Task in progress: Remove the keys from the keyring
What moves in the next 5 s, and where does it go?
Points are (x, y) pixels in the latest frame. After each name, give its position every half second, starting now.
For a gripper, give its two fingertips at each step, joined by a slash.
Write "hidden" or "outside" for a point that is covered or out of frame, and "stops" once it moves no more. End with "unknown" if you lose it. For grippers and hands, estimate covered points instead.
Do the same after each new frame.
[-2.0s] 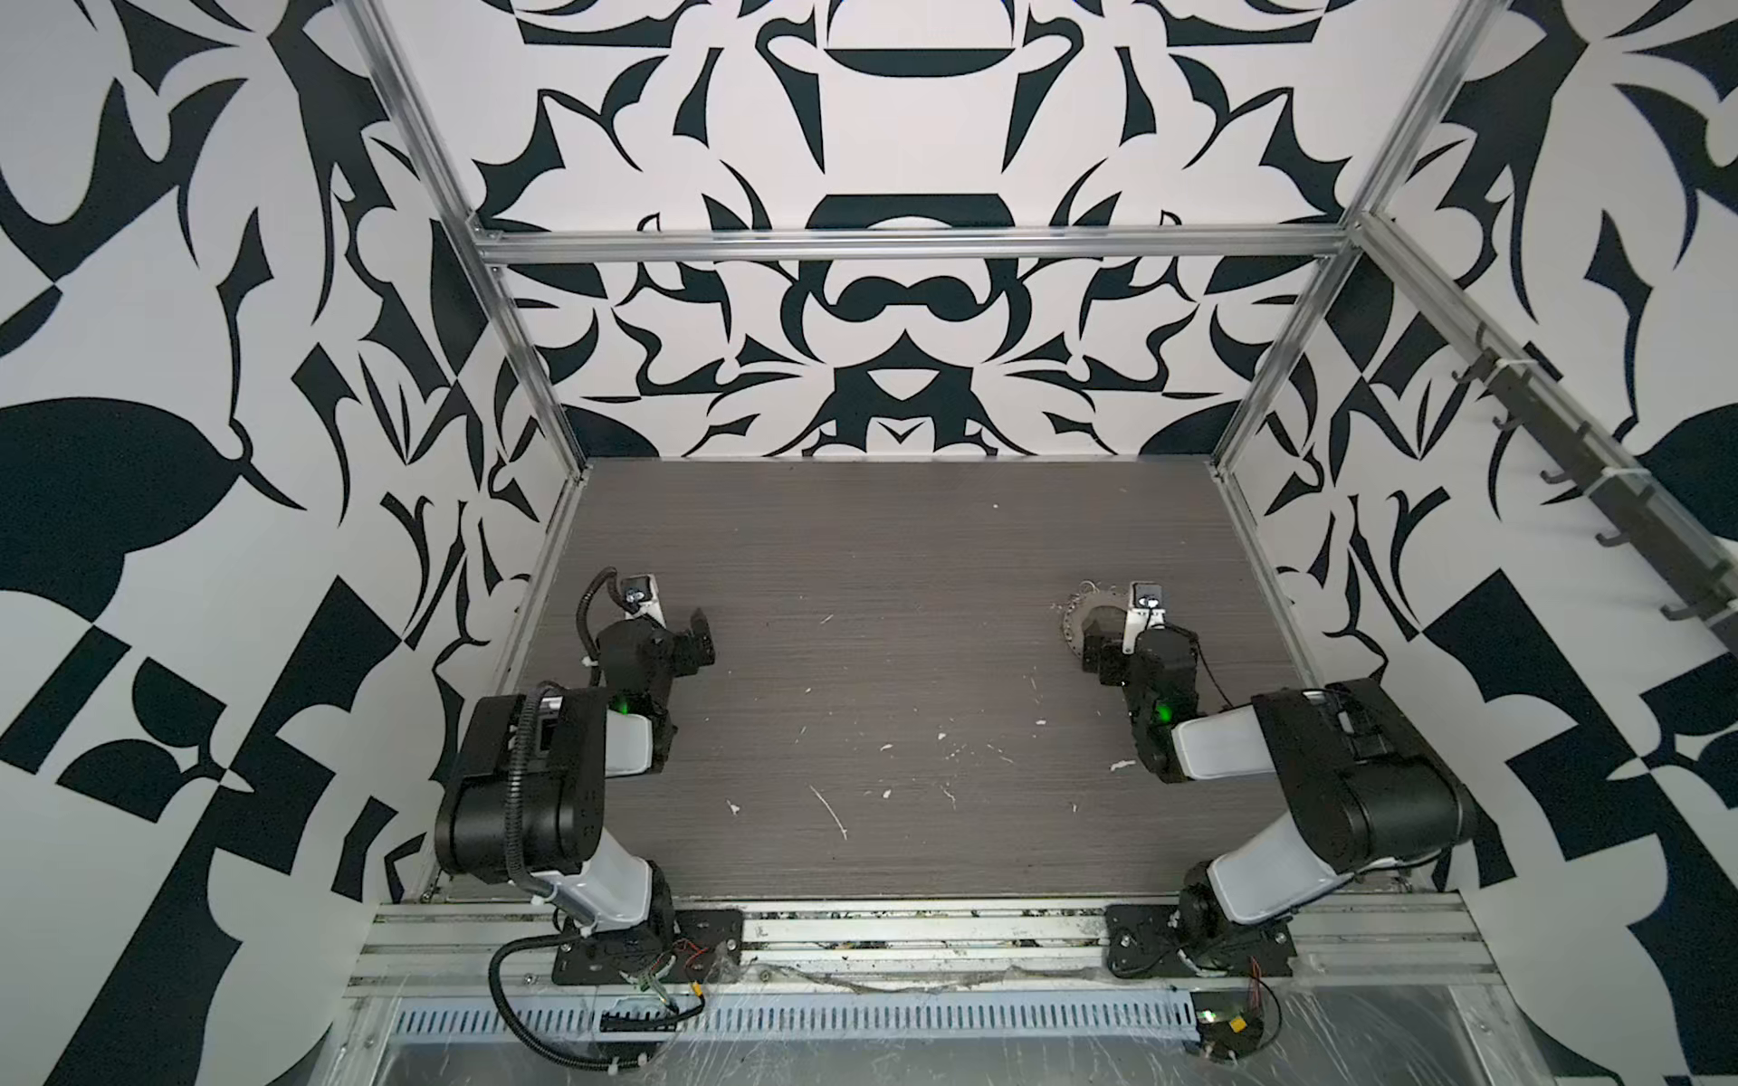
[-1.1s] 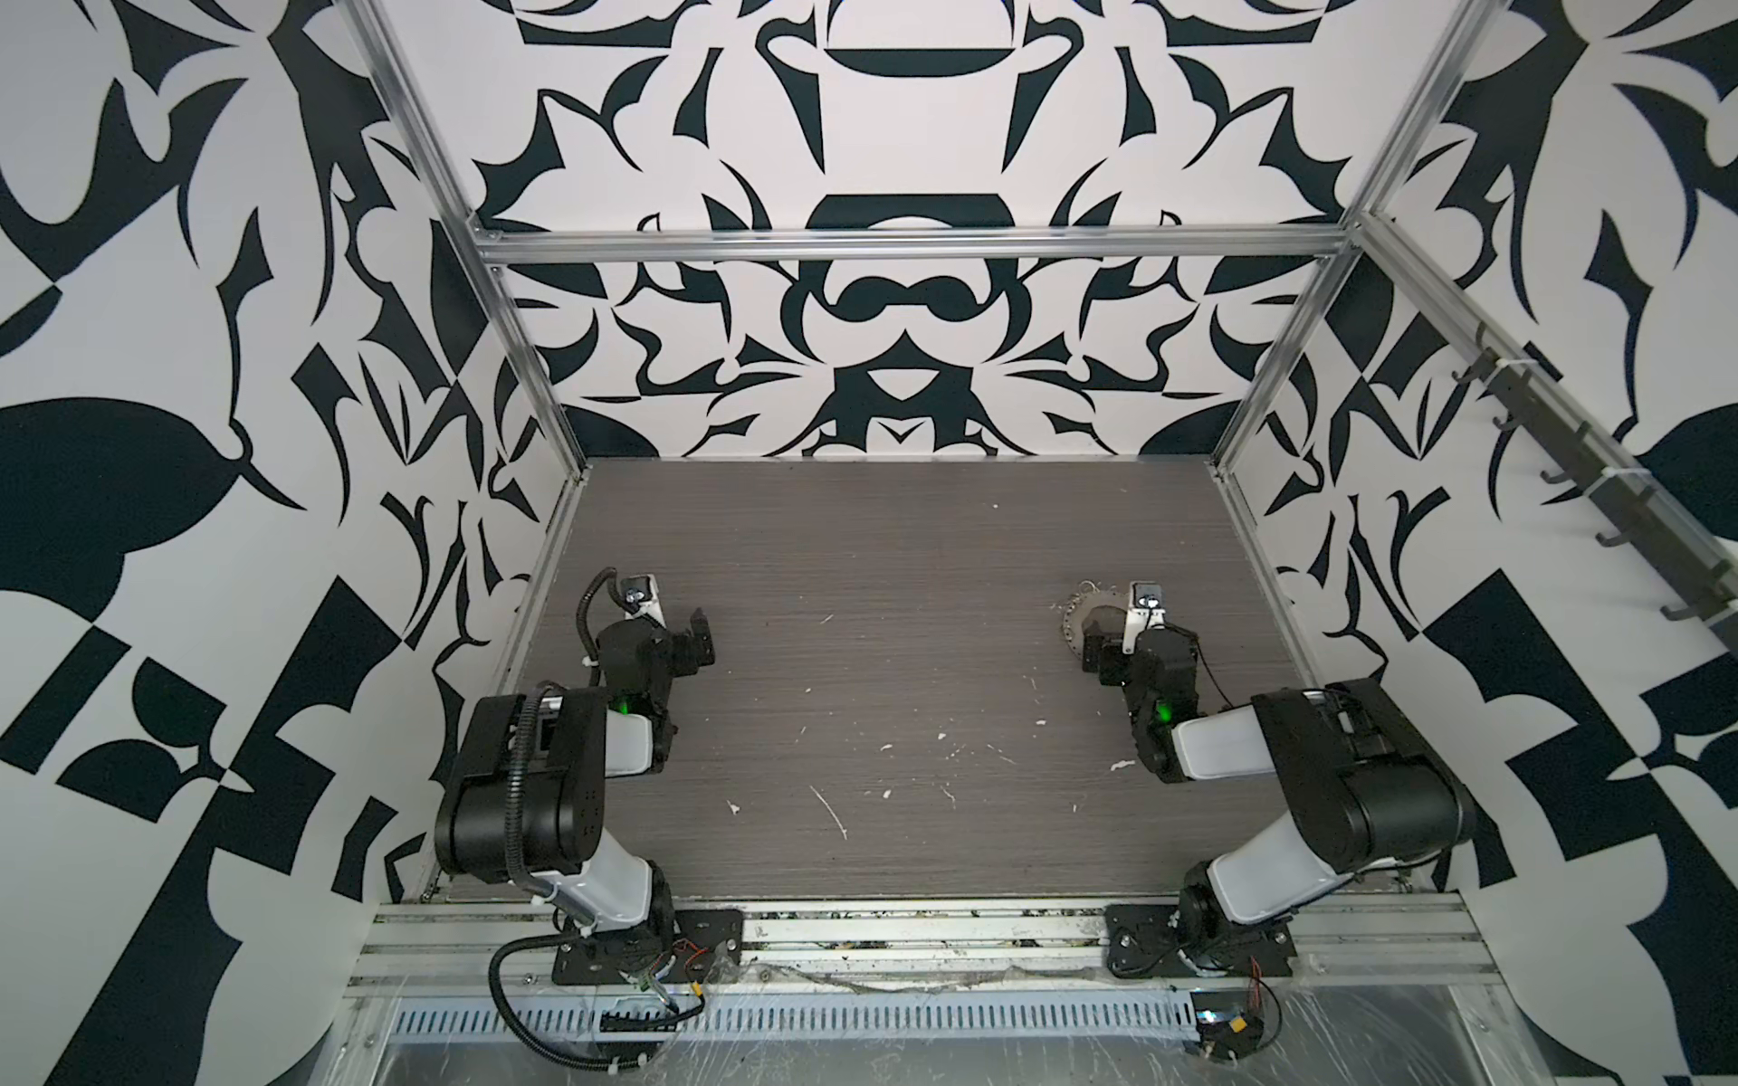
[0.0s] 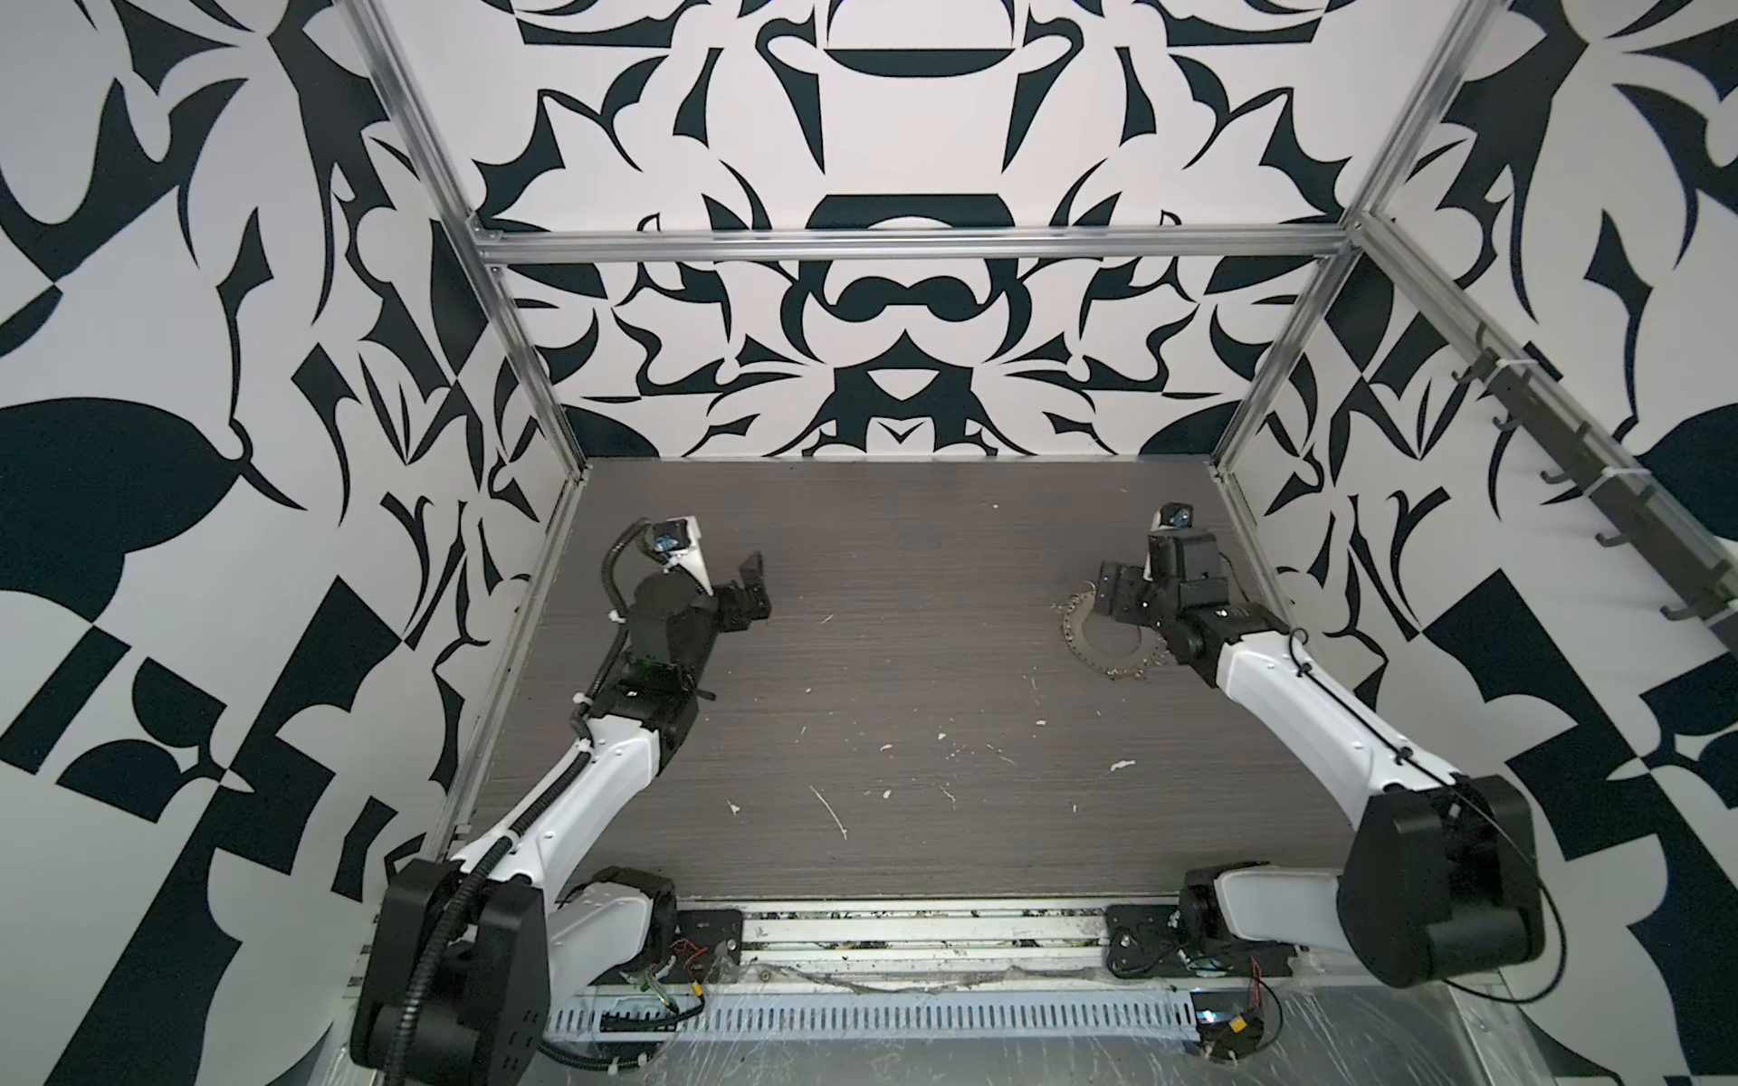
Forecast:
large flat metal keyring with small rings: (1111, 630) (1112, 630) (1113, 630) (1107, 625) (1029, 633) (907, 679) (931, 668) (1010, 668) (980, 660) (992, 614) (1002, 594)
key with yellow head: hidden hidden hidden hidden (942, 616) (869, 654) (904, 635) (983, 624) (953, 630) (976, 587) (1002, 559)
robot's left gripper: (687, 563)/(754, 553) (785, 601)/(849, 598) (814, 597)/(878, 596) (816, 596)/(880, 596) (802, 585)/(868, 585) (751, 595)/(821, 593) (761, 622)/(830, 622) (828, 608)/(882, 622) (913, 618)/(945, 656) (959, 613)/(992, 656) (982, 603)/(1024, 639)
robot's right gripper: (1108, 579)/(1175, 591) (1075, 632)/(1112, 640) (1060, 615)/(1078, 619) (1061, 619)/(1062, 619) (1036, 597)/(1036, 597) (906, 649)/(906, 649) (928, 637)/(928, 637) (997, 639)/(997, 639) (992, 629)/(992, 629) (1003, 594)/(1003, 594) (1023, 576)/(1023, 576)

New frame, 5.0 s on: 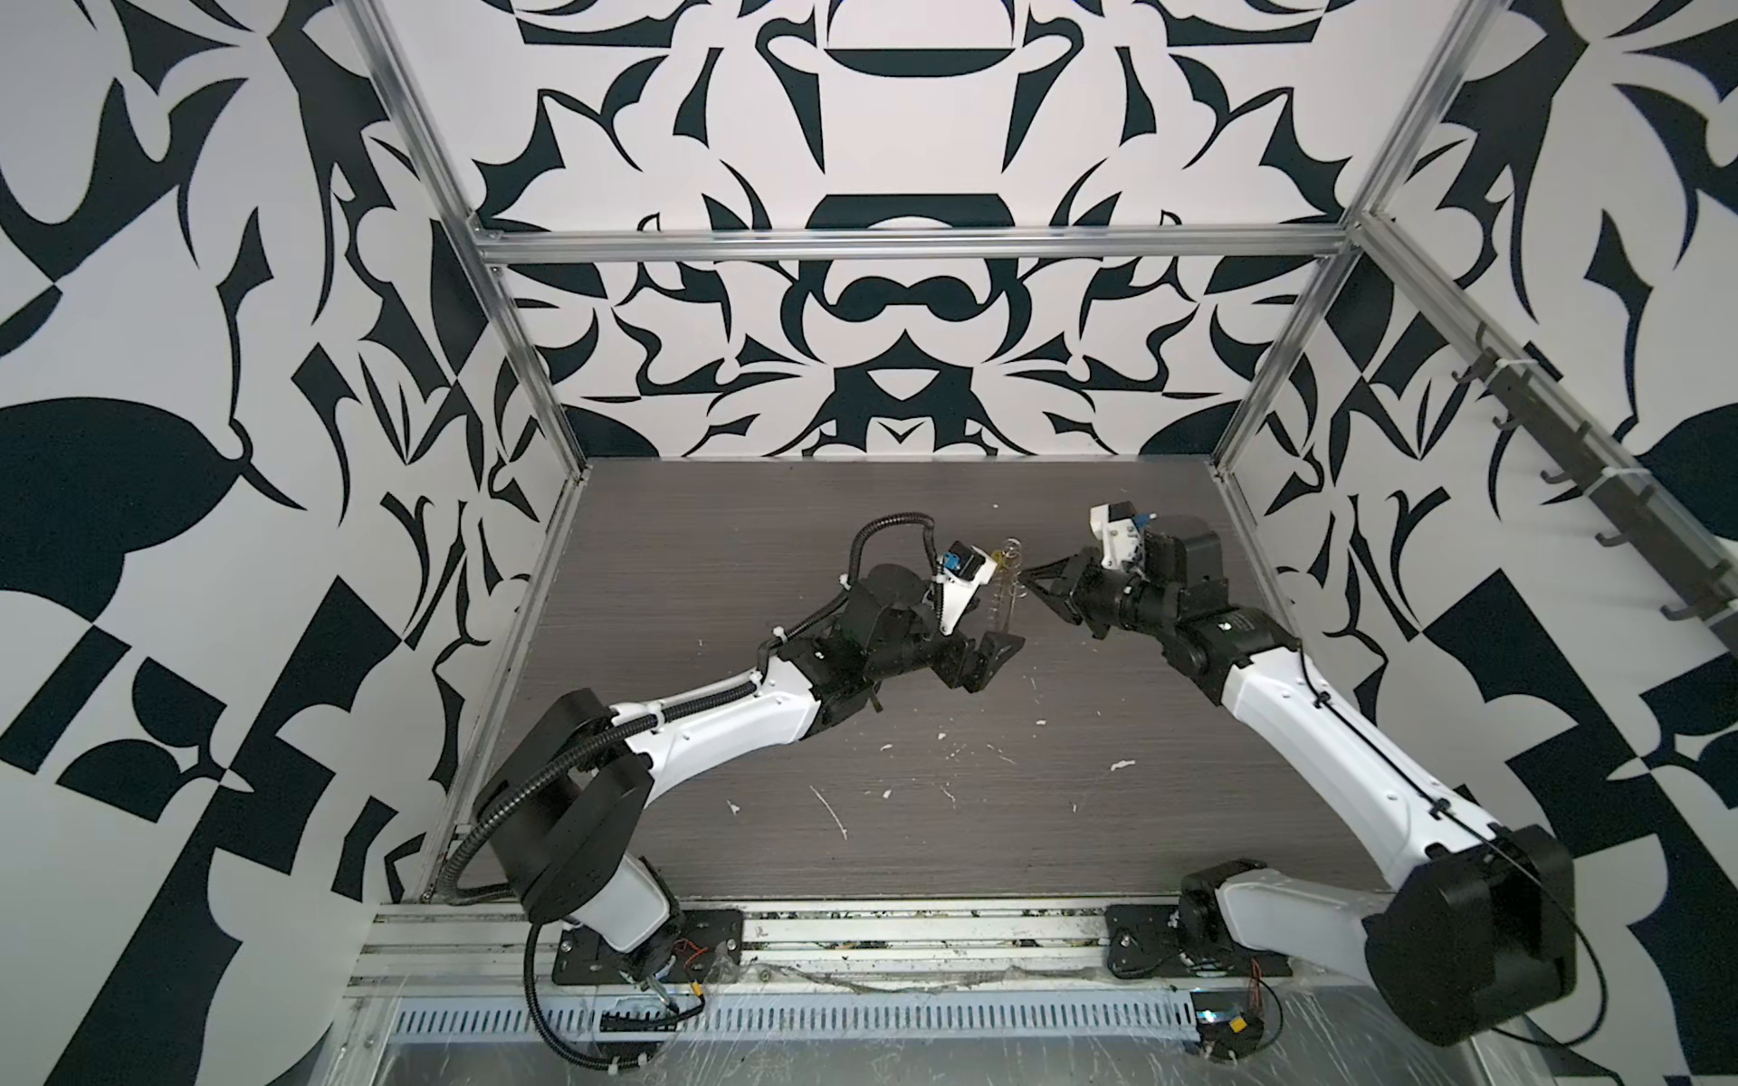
large flat metal keyring with small rings: (1002, 595) (1002, 581) (999, 584) (961, 584) (941, 594) (937, 572) (946, 509) (955, 443) (934, 440) (931, 551) (950, 584)
robot's left gripper: (980, 605)/(1023, 642) (1003, 599)/(1018, 609) (988, 597)/(988, 598) (930, 601)/(930, 601) (903, 607)/(903, 607) (902, 586)/(902, 586) (900, 583)/(901, 587) (859, 538)/(885, 598) (832, 515)/(877, 574) (881, 516)/(935, 553) (890, 503)/(943, 509)
robot's right gripper: (1022, 576)/(1022, 576) (1025, 567)/(1025, 567) (1021, 562)/(1029, 573) (1035, 546)/(1049, 569) (1022, 583)/(1030, 621) (995, 581)/(999, 613) (965, 590)/(965, 591) (970, 518)/(970, 519) (959, 474)/(958, 475) (958, 584)/(958, 585) (989, 605)/(990, 605)

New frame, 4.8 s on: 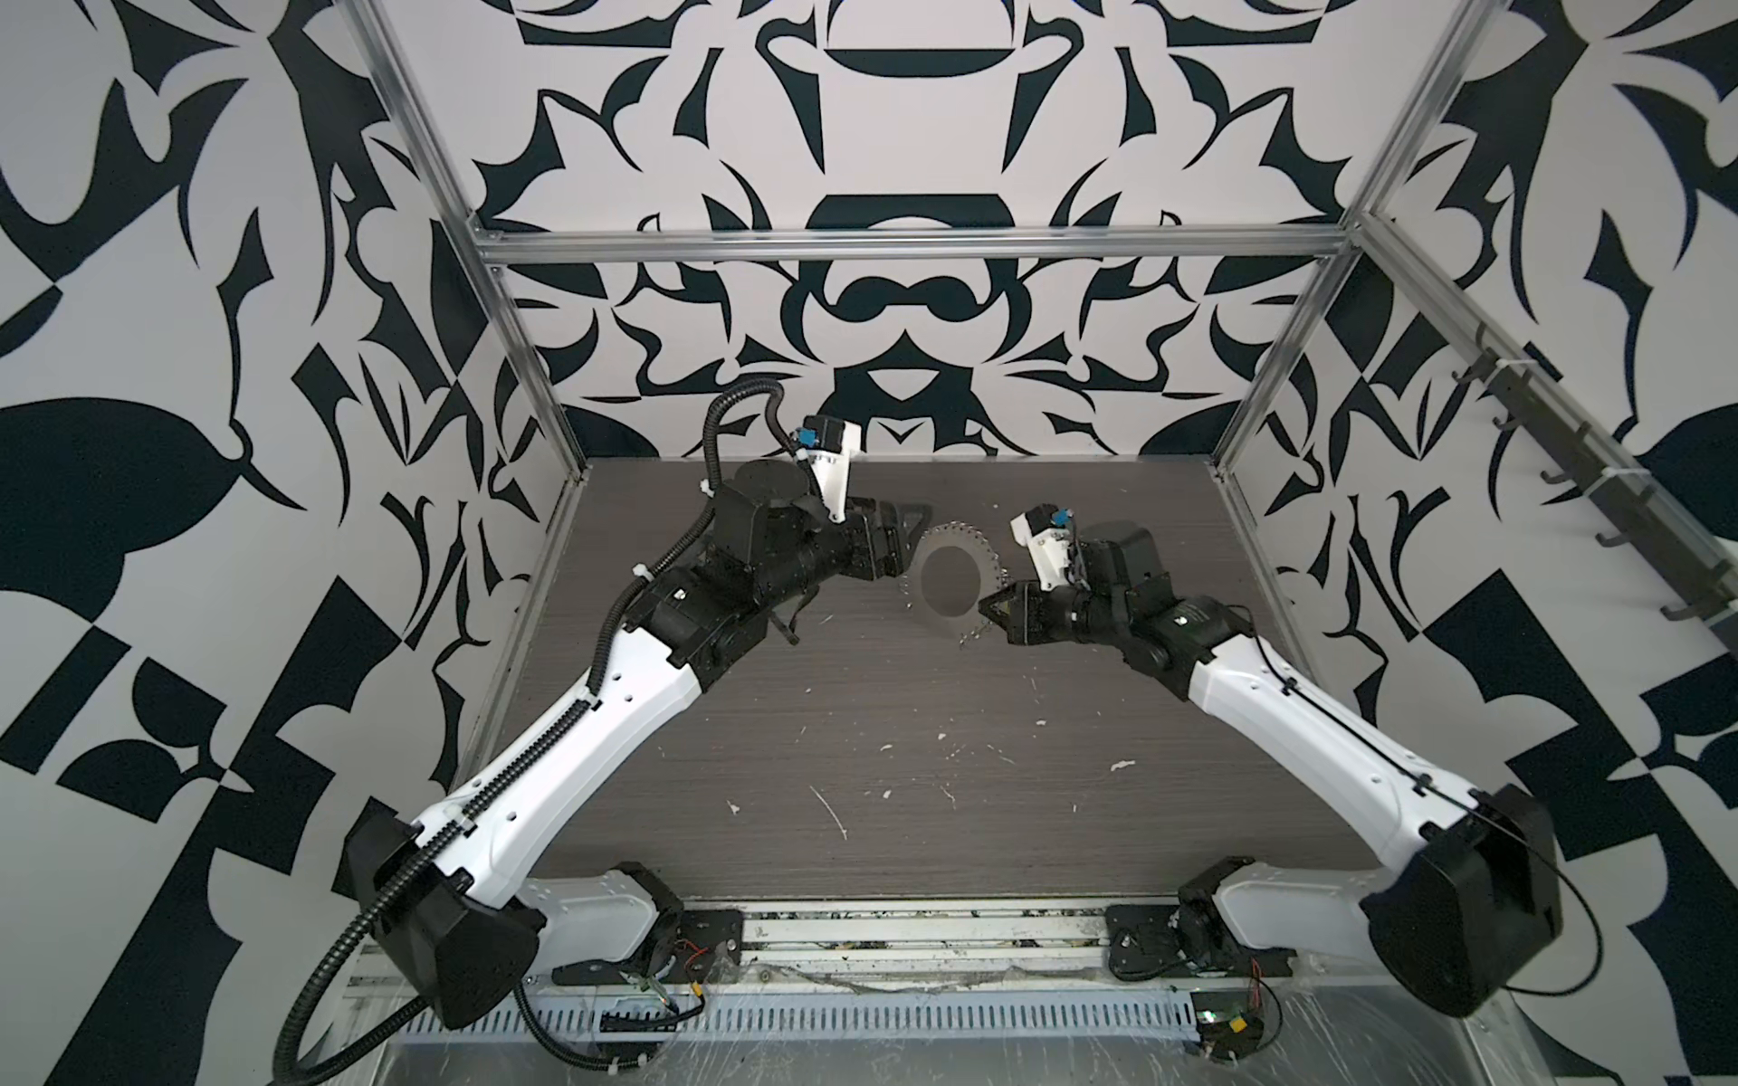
large flat metal keyring with small rings: (951, 578) (949, 594) (945, 607) (940, 616) (933, 620) (927, 625) (919, 632) (909, 644) (901, 648) (894, 649) (887, 651)
robot's left gripper: (878, 506)/(932, 513) (898, 528)/(936, 582) (919, 562)/(923, 614) (939, 560)/(939, 608) (943, 584)/(941, 605) (943, 597)/(941, 606) (926, 599)/(924, 605) (905, 618)/(904, 624) (904, 632)/(903, 638) stops
robot's right gripper: (981, 606)/(982, 606) (996, 615)/(997, 614) (996, 624)/(997, 623) (985, 632)/(986, 631) (982, 634)/(983, 633) (985, 636)/(985, 634) (989, 645)/(1005, 615) (1015, 677)/(1027, 642) (961, 697)/(973, 658) (942, 675)/(945, 665) (933, 672)/(943, 645)

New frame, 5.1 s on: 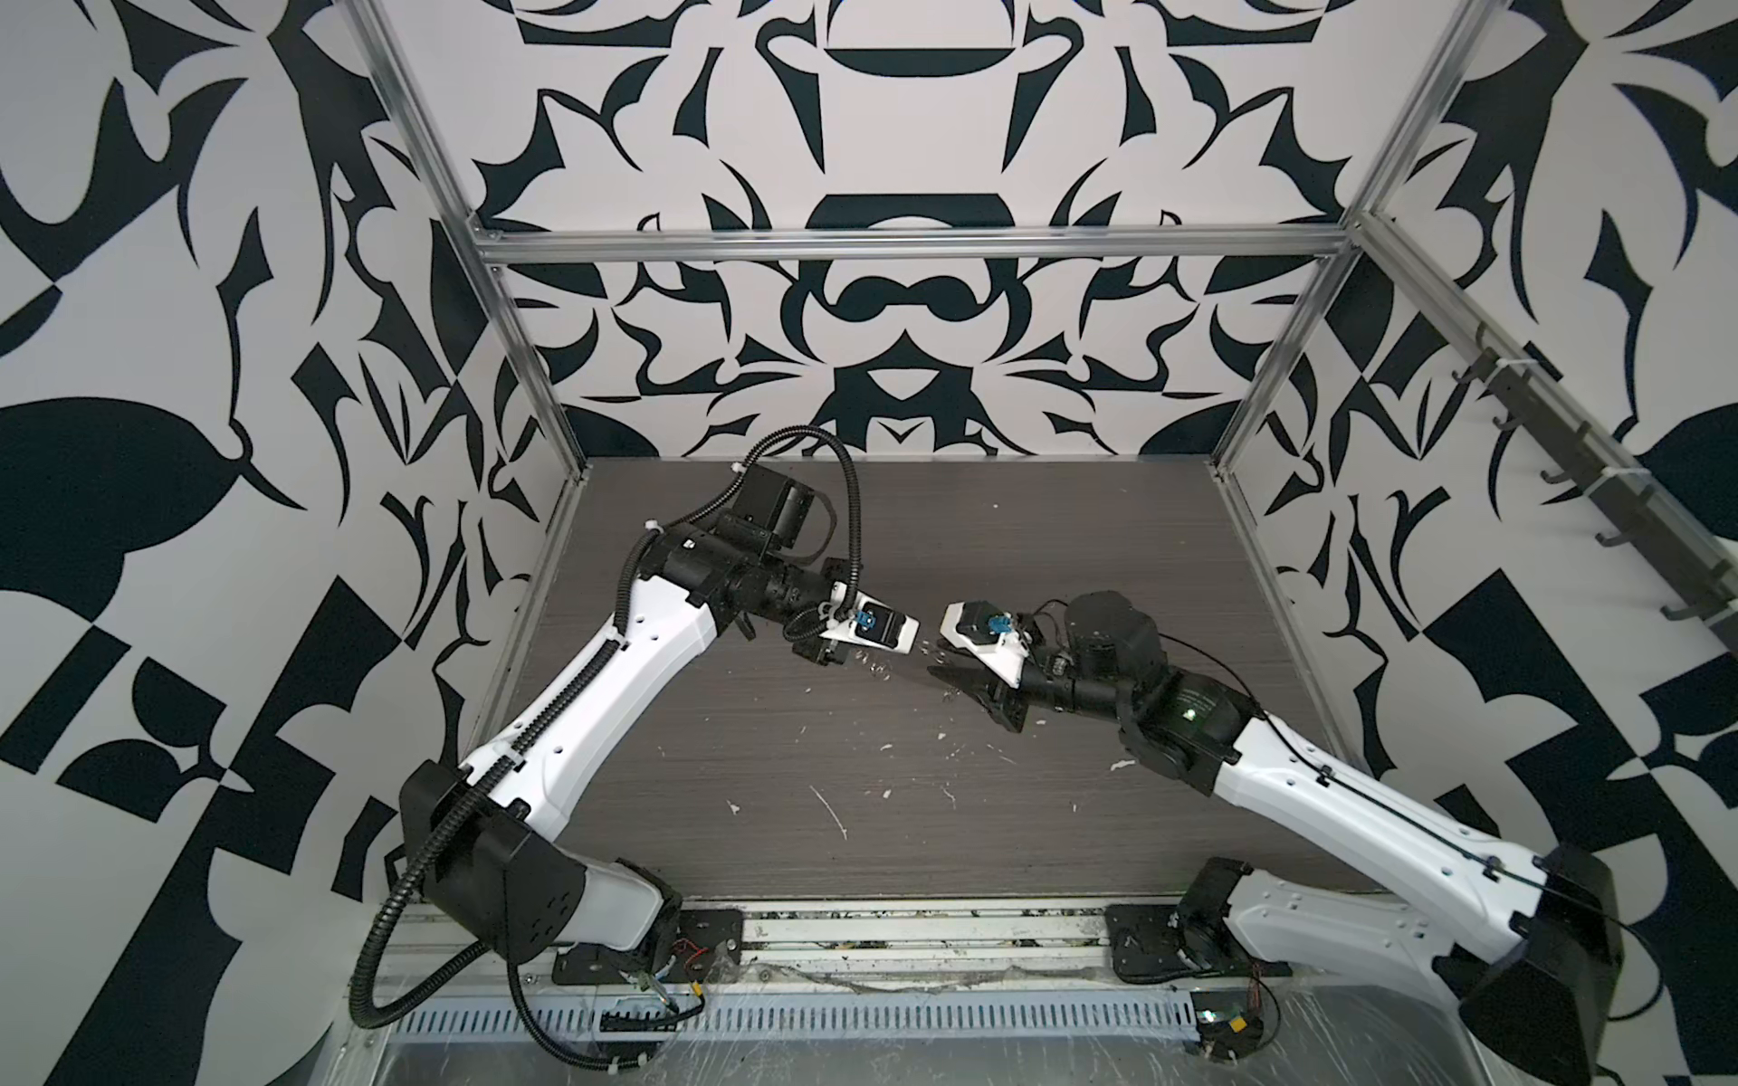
large flat metal keyring with small rings: (885, 652) (907, 607) (929, 562) stops
robot's left gripper: (905, 636)/(903, 641) (908, 609)/(895, 667) (917, 612)/(934, 674) (930, 578)/(963, 632) (948, 593)/(968, 628) (954, 599)/(965, 620) (952, 599)/(963, 620) (936, 608)/(946, 630) stops
robot's right gripper: (931, 668)/(939, 645) (937, 644)/(938, 641) (959, 565)/(961, 564) (964, 564)/(966, 563) (958, 563)/(961, 563) (958, 567)/(960, 567) (968, 555)/(1002, 544) (1027, 576)/(1042, 553) (986, 613)/(983, 575) (957, 621)/(964, 578) (943, 619)/(953, 577)

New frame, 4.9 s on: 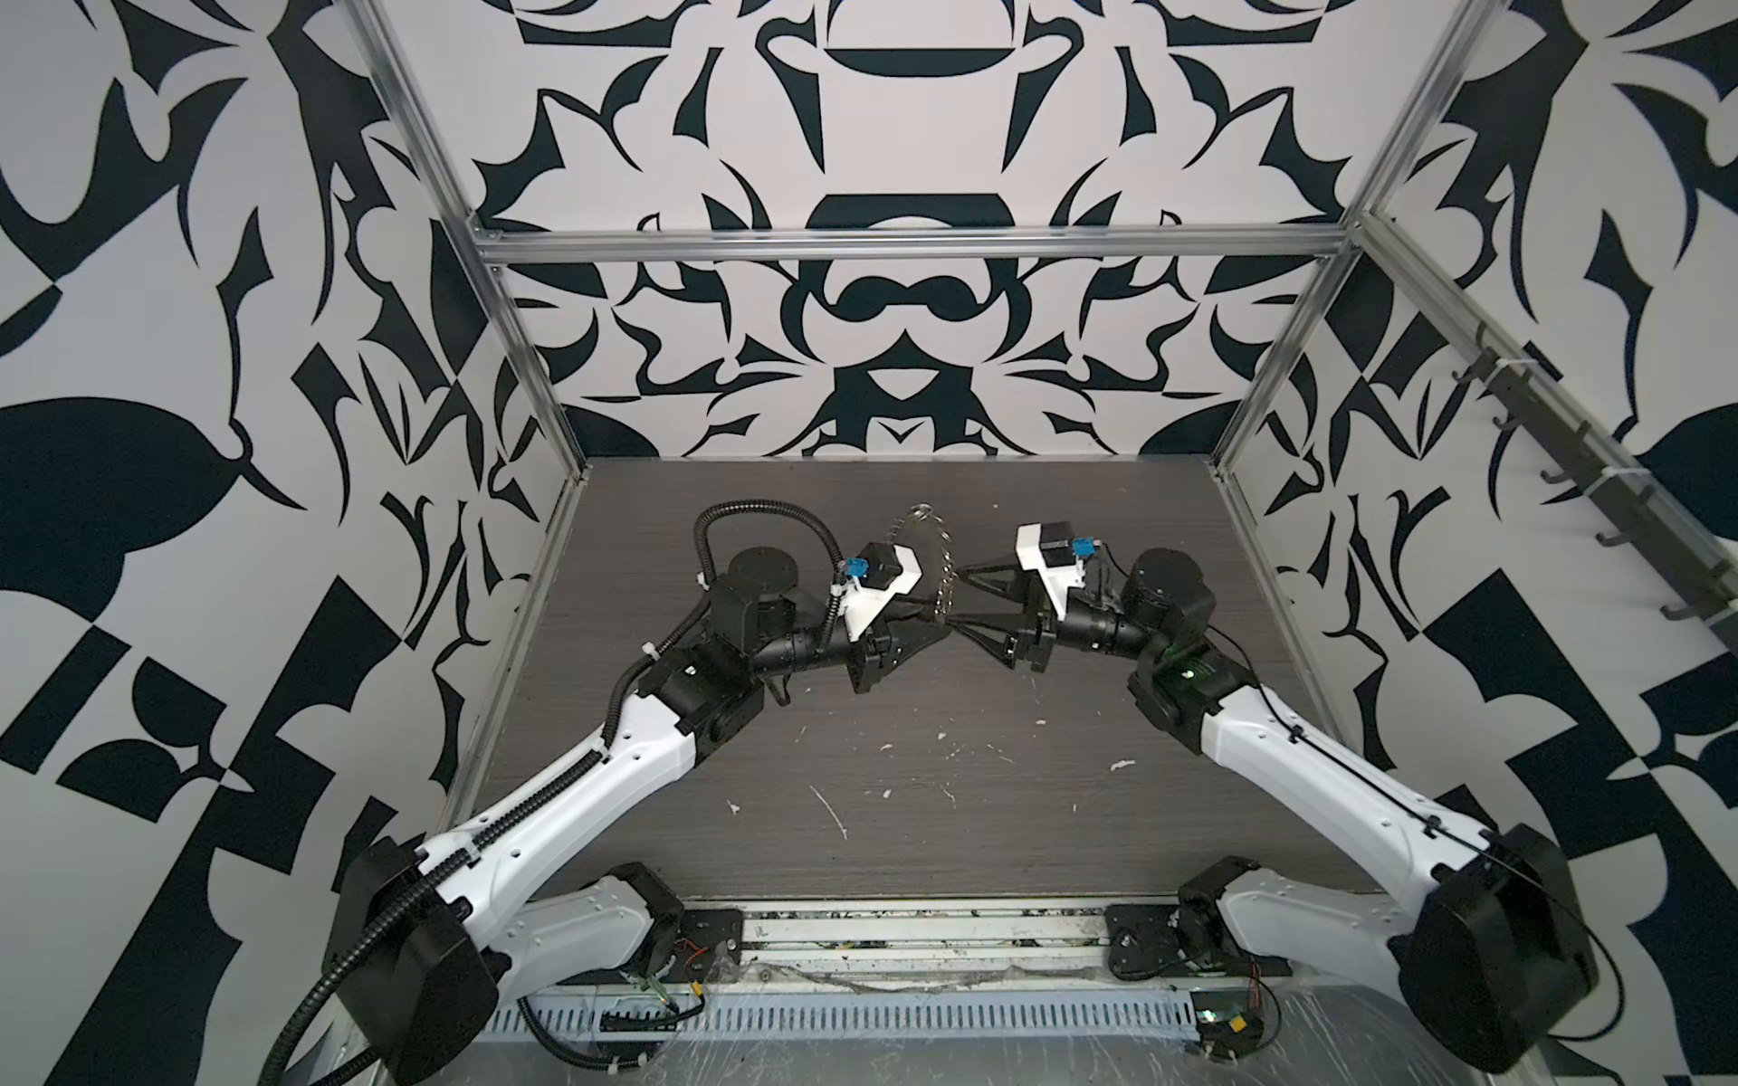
large flat metal keyring with small rings: (921, 562) (921, 562) (915, 559) (917, 557) (916, 557) (931, 559) (950, 570) (963, 585) (953, 597) (948, 673) (969, 678)
key with yellow head: (942, 603) (942, 601) (940, 597) (945, 594) (961, 574) (982, 552) (991, 543) (990, 535) (980, 535) (975, 600) (970, 602)
robot's right gripper: (947, 618)/(956, 575) (948, 587)/(963, 556) (937, 599)/(951, 560) (929, 607)/(933, 584) (957, 586)/(957, 585) (987, 551)/(987, 549) (996, 550)/(996, 548) (992, 545)/(993, 544) (982, 545)/(983, 544) (966, 603)/(966, 601) (964, 604)/(965, 602)

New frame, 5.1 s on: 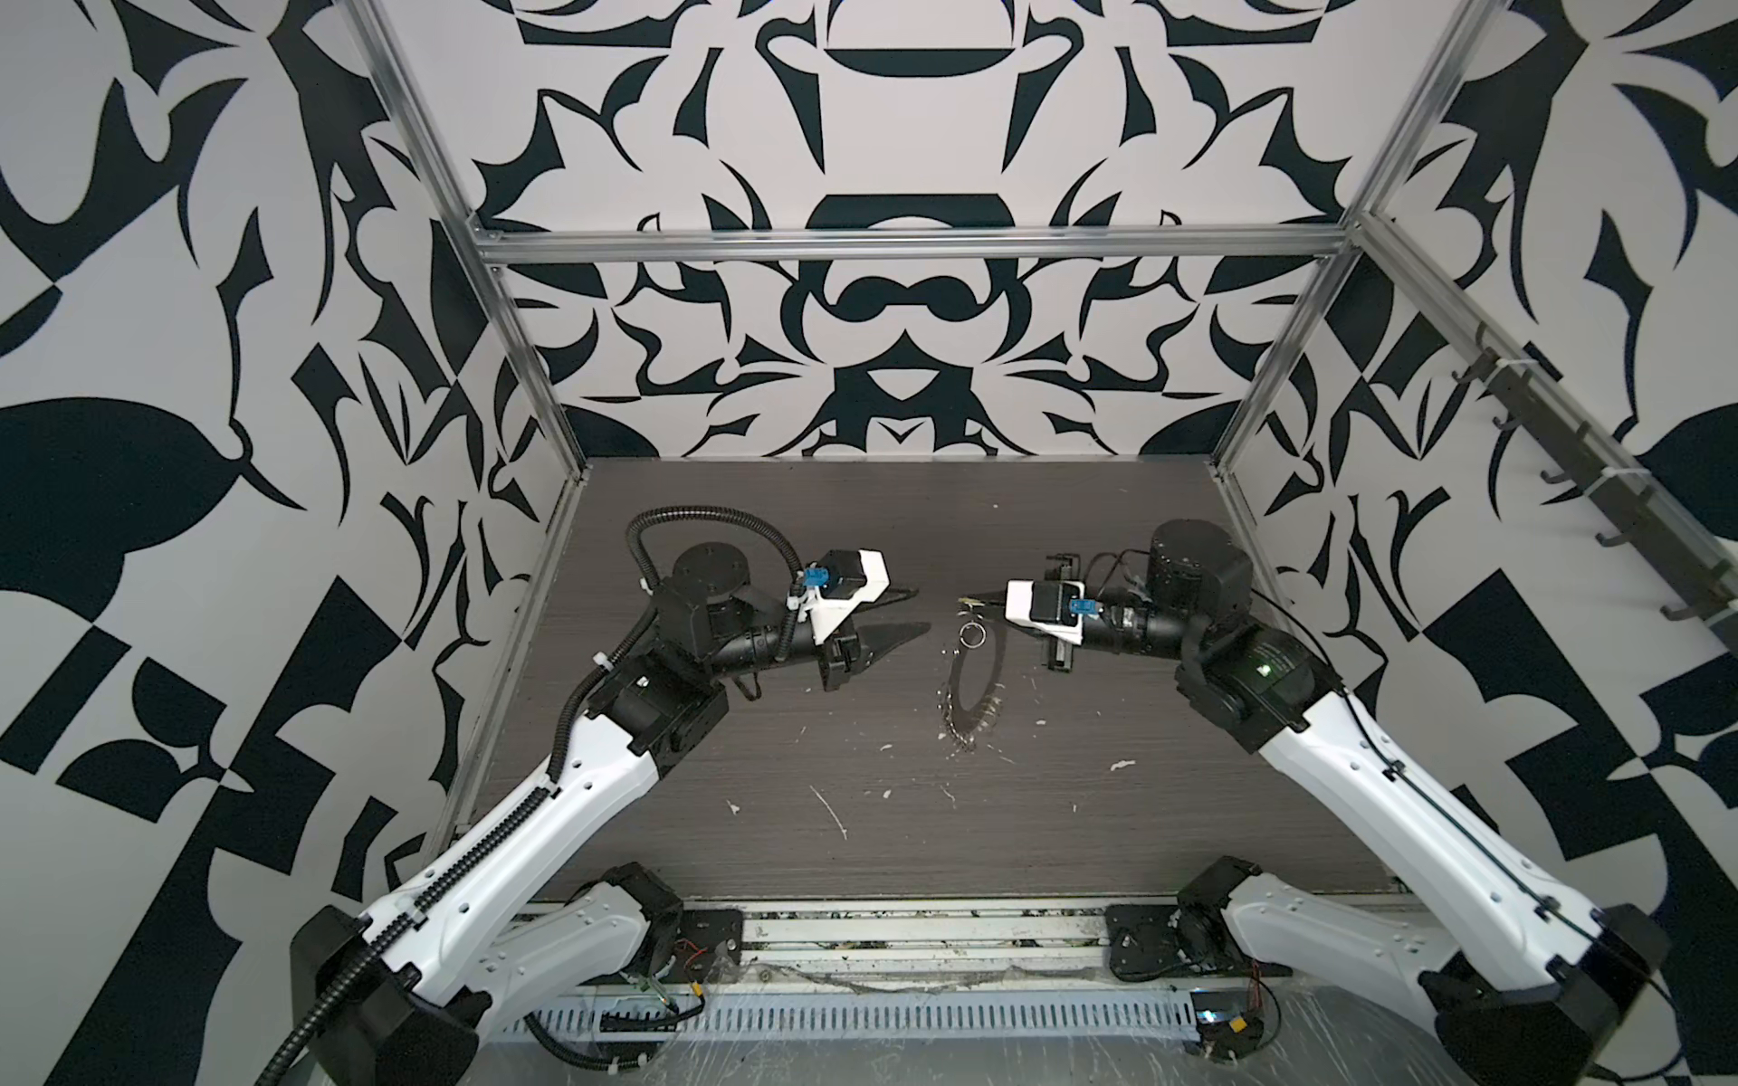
large flat metal keyring with small rings: (972, 679) (975, 648) (961, 642) (942, 646) (956, 632) (939, 650) (936, 658) (947, 661) (944, 636) (937, 645) (923, 654)
robot's left gripper: (917, 592)/(927, 624) (937, 589)/(944, 613) (949, 588)/(954, 608) (943, 587)/(949, 610) (943, 583)/(951, 615) (934, 594)/(942, 623) (943, 592)/(949, 614) (949, 585)/(953, 602) (940, 591)/(940, 591) (936, 589)/(936, 589) (931, 604)/(931, 604)

